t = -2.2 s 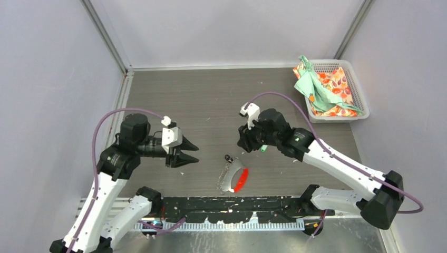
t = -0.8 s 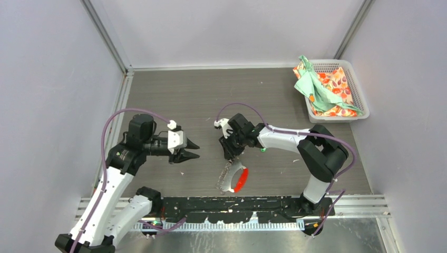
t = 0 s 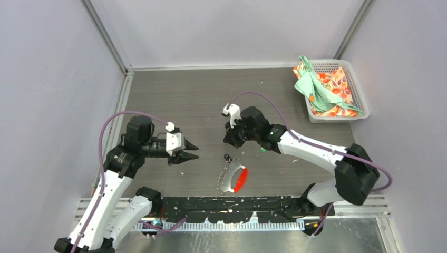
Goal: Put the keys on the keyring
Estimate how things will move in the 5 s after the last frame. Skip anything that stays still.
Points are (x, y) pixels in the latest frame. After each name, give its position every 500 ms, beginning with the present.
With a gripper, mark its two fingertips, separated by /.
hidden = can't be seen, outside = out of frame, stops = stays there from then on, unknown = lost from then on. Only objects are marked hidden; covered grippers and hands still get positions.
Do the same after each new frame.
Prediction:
metal keyring plate with red handle: (233, 178) (233, 178) (233, 178) (232, 174) (228, 165) (225, 156) (224, 151) (219, 158) (209, 175) (210, 172) (217, 161)
key with black tag: (228, 159) (228, 159) (228, 159) (228, 159) hidden hidden hidden hidden (207, 156) (202, 157) (200, 154)
robot's right gripper: (225, 141)/(225, 141) (224, 160)/(229, 151) (223, 160)/(227, 152) (225, 157)/(226, 157) (226, 148)/(226, 148) (220, 136)/(220, 136) (211, 134)/(211, 134) (208, 146)/(208, 146) (201, 151)/(201, 151) (196, 152)/(196, 152) (193, 151)/(193, 151)

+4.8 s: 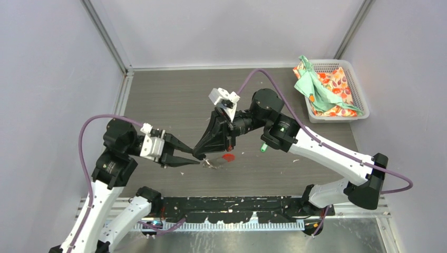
metal keyring plate with red handle: (219, 161) (214, 161) (213, 159) (210, 144) (224, 157) hidden hidden hidden hidden hidden hidden
robot's left gripper: (202, 154)/(200, 161) (201, 151)/(200, 161) (194, 139)/(196, 152) (192, 134)/(195, 145) (195, 139)/(197, 150) (200, 137)/(201, 144) (203, 134)/(204, 146) (196, 122)/(203, 146) (200, 128)/(204, 147) (199, 125)/(204, 142) (201, 136)/(201, 139)
robot's right gripper: (194, 152)/(194, 152) (192, 146)/(192, 146) (198, 130)/(198, 130) (200, 120)/(200, 120) (202, 109)/(202, 109) (201, 110)/(201, 110) (199, 110)/(199, 110) (195, 113)/(195, 113) (193, 115)/(193, 115) (192, 118)/(192, 118) (188, 122)/(188, 122)

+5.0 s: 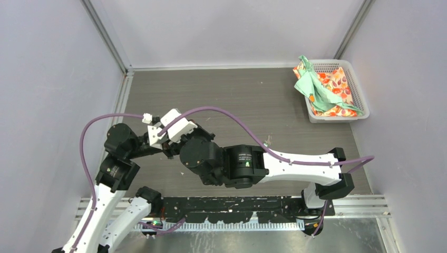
metal keyring plate with red handle: hidden hidden hidden (203, 149) (207, 154) (203, 152) (200, 152) (199, 155) (201, 153) (206, 156) (209, 160)
key with black tag: hidden hidden hidden (200, 131) (200, 130) (200, 130) (200, 131) (200, 130) (199, 128) (202, 139) (204, 148)
robot's right gripper: (188, 122)/(188, 122) (187, 123)/(187, 123) (181, 129)/(186, 124) (202, 130)/(214, 115) (216, 146)/(220, 134) (200, 146)/(203, 136) (200, 141)/(201, 138) (200, 137)/(200, 135) (202, 131)/(202, 131) (208, 136)/(208, 136) (209, 145)/(209, 145)

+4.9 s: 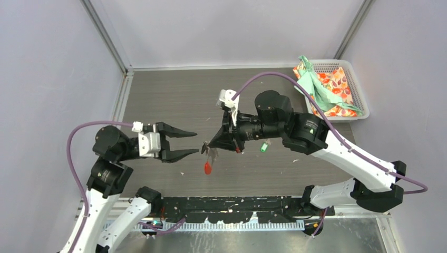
metal keyring plate with red handle: (210, 159) (208, 163) (206, 166) (206, 168) (206, 169) (205, 170) (203, 166) (202, 163) (204, 154) stops
robot's left gripper: (198, 134)/(199, 147) (201, 147)/(201, 148) (201, 145)/(200, 152) (200, 145)/(199, 153) (201, 147)/(200, 152) (200, 152)/(200, 153) (199, 152)/(199, 153) (199, 152)/(199, 154) (195, 135)/(197, 153) (201, 133)/(202, 142) (202, 139)/(202, 143)
robot's right gripper: (210, 144)/(210, 144) (207, 149)/(207, 149) (205, 149)/(205, 149) (206, 152)/(206, 152) (204, 153)/(204, 153) (204, 154)/(204, 154) (205, 150)/(205, 150) (201, 143)/(201, 143) (201, 135)/(201, 135) stops

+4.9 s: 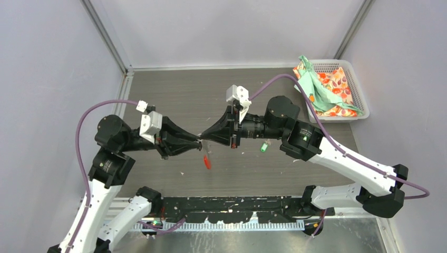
metal keyring plate with red handle: (207, 154) (208, 157) (206, 162) (203, 168) (204, 171) (203, 174) (203, 171) (190, 169) (197, 168) (203, 166) (206, 164)
key with black tag: (200, 145) (200, 150) (199, 156) (197, 161) (198, 164) (198, 165) (200, 161) (188, 159) (192, 154) (194, 156) (195, 157)
robot's left gripper: (202, 139)/(202, 143) (201, 139)/(201, 140) (199, 149)/(199, 150) (198, 155)/(198, 155) (199, 157)/(199, 158) (199, 159)/(199, 160) (199, 153)/(198, 162) (199, 147)/(199, 154) (197, 143)/(197, 158) (198, 146)/(198, 149) (197, 144)/(197, 153)
robot's right gripper: (202, 134)/(202, 134) (202, 136)/(202, 136) (206, 141)/(207, 132) (208, 156)/(209, 143) (204, 161)/(204, 150) (196, 160)/(196, 157) (199, 158)/(199, 158) (188, 152)/(188, 152) (192, 146)/(192, 146) stops

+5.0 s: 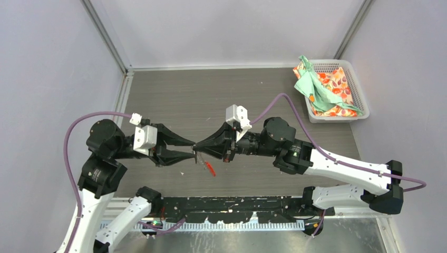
metal keyring plate with red handle: (206, 164) (203, 164) (204, 165) (208, 164) (203, 190) (197, 212) (197, 208) (198, 197) (205, 171) (221, 144) (222, 143)
key with black tag: (196, 157) (196, 153) (197, 152) (195, 154) (192, 201) (192, 238) (194, 234) (199, 223) (206, 187) (209, 158) (210, 157)
robot's left gripper: (197, 143)/(197, 153) (196, 143)/(196, 147) (196, 143)/(196, 144) (197, 147)/(197, 147) (195, 151)/(195, 152) (194, 153)/(194, 153) (181, 144)/(182, 146) (174, 145)/(175, 146) (175, 144)/(176, 145) (178, 142)/(179, 145) (181, 136)/(189, 148)
robot's right gripper: (194, 145)/(194, 145) (194, 145)/(194, 145) (194, 144)/(194, 144) (196, 146)/(196, 143) (210, 146)/(212, 134) (217, 182)/(221, 164) (204, 206)/(203, 189) (196, 196)/(197, 181) (210, 155)/(216, 145) (229, 134)/(240, 126) (222, 152)/(227, 140)

